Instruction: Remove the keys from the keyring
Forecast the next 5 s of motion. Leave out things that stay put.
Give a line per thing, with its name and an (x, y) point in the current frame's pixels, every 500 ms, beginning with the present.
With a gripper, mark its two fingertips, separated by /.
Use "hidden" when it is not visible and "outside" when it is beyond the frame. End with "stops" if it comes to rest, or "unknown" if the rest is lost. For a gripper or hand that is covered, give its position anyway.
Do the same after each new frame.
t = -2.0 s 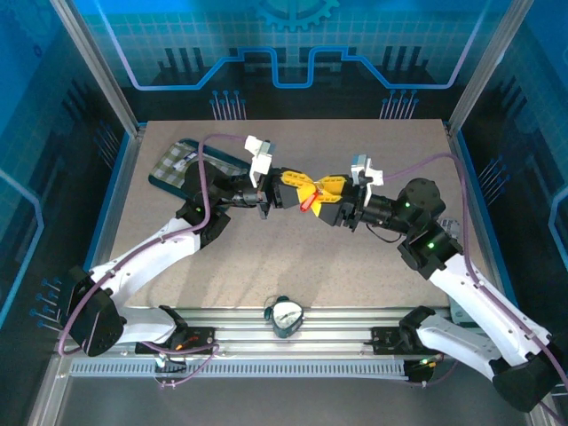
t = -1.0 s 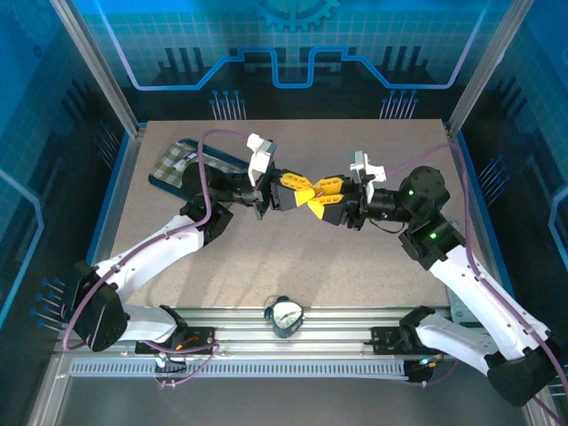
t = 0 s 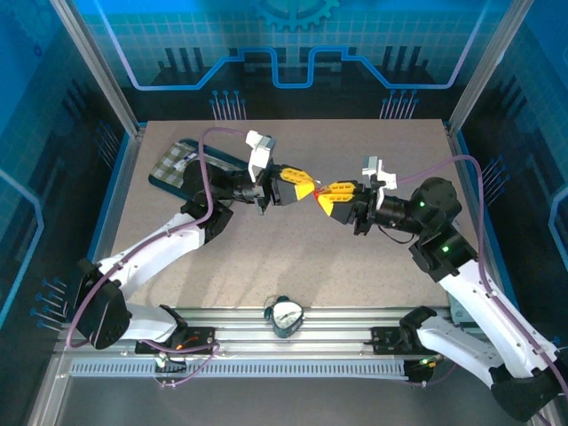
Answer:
robot's right gripper: (322, 196)/(323, 192) (320, 195)/(323, 189) (315, 192)/(316, 189) (318, 188)/(321, 183) (313, 185)/(318, 179) (310, 193)/(319, 177) (311, 192)/(315, 184) (311, 198)/(317, 184) (310, 196)/(314, 187) (315, 195)/(319, 188) (318, 194)/(322, 187)

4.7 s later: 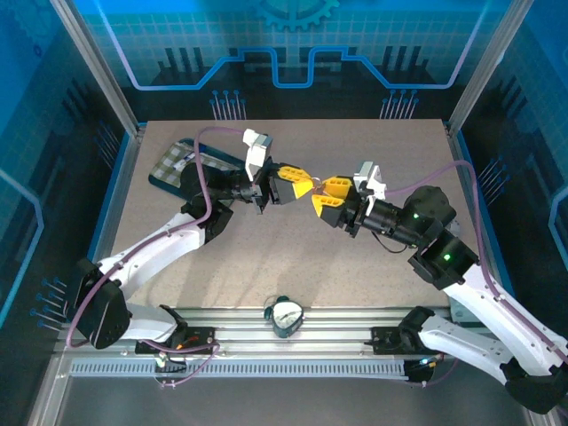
key with red tag: (320, 193) (319, 192) (317, 192) (315, 192) (314, 194) (314, 195) (317, 196) (315, 199) (311, 203) stops
metal keyring: (316, 183) (315, 182) (315, 181) (315, 182) (316, 185) (318, 187) (319, 186) (317, 190) (314, 196) (315, 198) (317, 199)
robot's left gripper: (312, 181)/(312, 182) (311, 180)/(311, 181) (311, 181)/(311, 181) (314, 184)/(314, 185) (314, 184)/(314, 185) (312, 186)/(312, 187) (314, 195)/(314, 196) (312, 194)/(314, 206) (313, 188)/(316, 213) (319, 201)/(319, 215) (320, 205)/(319, 210)
robot's right gripper: (315, 196)/(320, 186) (319, 194)/(323, 188) (321, 193)/(324, 188) (317, 194)/(320, 190) (320, 195)/(320, 195) (322, 193)/(322, 193) (321, 192)/(321, 192) (323, 188)/(323, 188) (314, 201)/(314, 201) (316, 205)/(316, 205) (318, 206)/(318, 206)

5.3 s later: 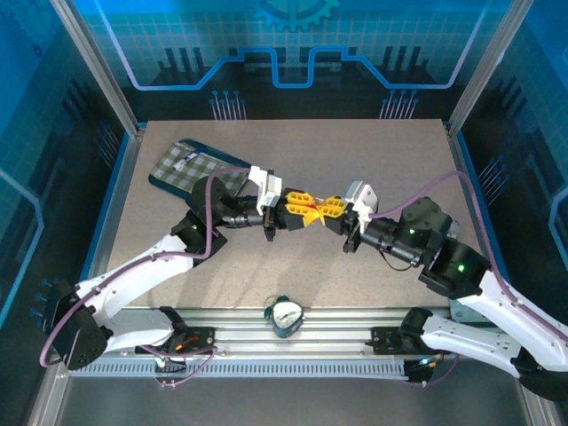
robot's left gripper: (318, 205)/(318, 209) (313, 200)/(314, 203) (307, 207)/(308, 209) (308, 204)/(308, 206) (306, 203)/(306, 204) (310, 203)/(310, 204) (311, 196)/(311, 198) (311, 196)/(311, 198) (303, 198)/(306, 218) (299, 207)/(306, 227) (306, 207)/(312, 223)

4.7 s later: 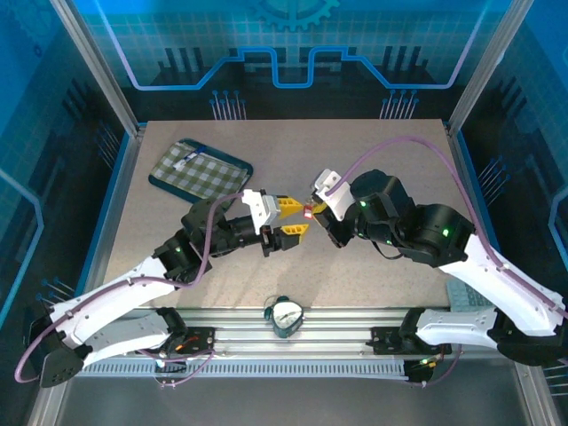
robot's left gripper: (302, 207)/(309, 225) (308, 207)/(314, 221) (308, 207)/(314, 221) (306, 206)/(311, 217) (309, 210)/(309, 211) (308, 208)/(309, 209) (306, 211)/(307, 212) (306, 212)/(306, 213) (305, 211)/(305, 212) (304, 203)/(311, 222) (311, 205)/(316, 227)
robot's right gripper: (317, 209)/(317, 209) (315, 212)/(315, 212) (315, 212)/(315, 212) (317, 214)/(317, 214) (320, 214)/(320, 214) (324, 213)/(324, 213) (323, 212)/(323, 212) (317, 213)/(317, 213) (314, 210)/(314, 210) (314, 205)/(314, 205) (316, 220)/(316, 220)

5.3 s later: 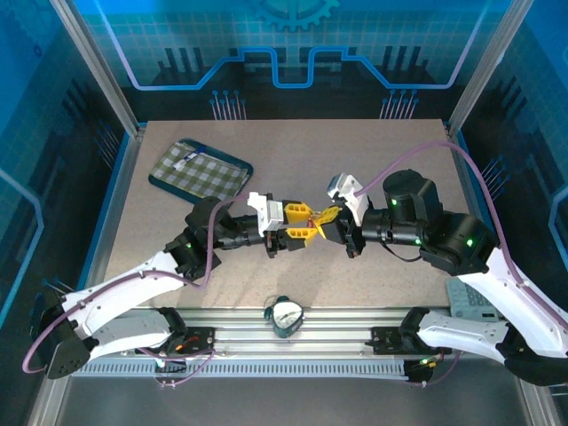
metal keyring: (316, 214) (319, 217) (319, 209) (321, 211) (324, 215) (326, 221) (326, 224) (325, 224) (324, 219) (322, 216) (320, 215)
robot's left gripper: (316, 214)/(318, 229) (317, 223)/(317, 225) (315, 214)/(316, 215) (317, 218)/(318, 219) (319, 221)/(320, 222) (319, 223)/(319, 224) (318, 225)/(318, 226) (316, 224)/(317, 225) (315, 219)/(316, 220) stops
robot's right gripper: (316, 222)/(316, 222) (321, 224)/(321, 224) (322, 213)/(322, 213) (327, 216)/(327, 216) (329, 219)/(329, 219) (331, 222)/(331, 222) (329, 225)/(329, 225) (331, 224)/(331, 224) (330, 217)/(330, 217) (328, 219)/(328, 219) (324, 223)/(324, 223)

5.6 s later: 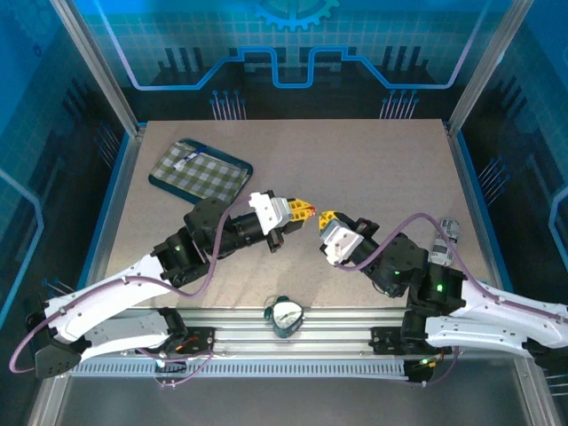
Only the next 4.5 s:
key with red tag: (307, 210) hidden hidden hidden hidden hidden hidden (319, 214) (319, 216) (320, 218)
robot's left gripper: (311, 207)/(311, 208) (313, 197)/(313, 198) (313, 190)/(313, 191) (315, 185)/(316, 186) (317, 188)/(318, 189) (319, 190)/(320, 191) (324, 198)/(325, 199) (321, 209)/(322, 210) (318, 211)/(319, 212) (318, 215)/(319, 216)
robot's right gripper: (323, 214)/(323, 214) (326, 205)/(326, 205) (329, 200)/(329, 200) (330, 196)/(330, 196) (331, 196)/(331, 196) (330, 194)/(330, 194) (328, 195)/(328, 195) (326, 206)/(326, 206) (326, 209)/(326, 209) (328, 213)/(328, 213)

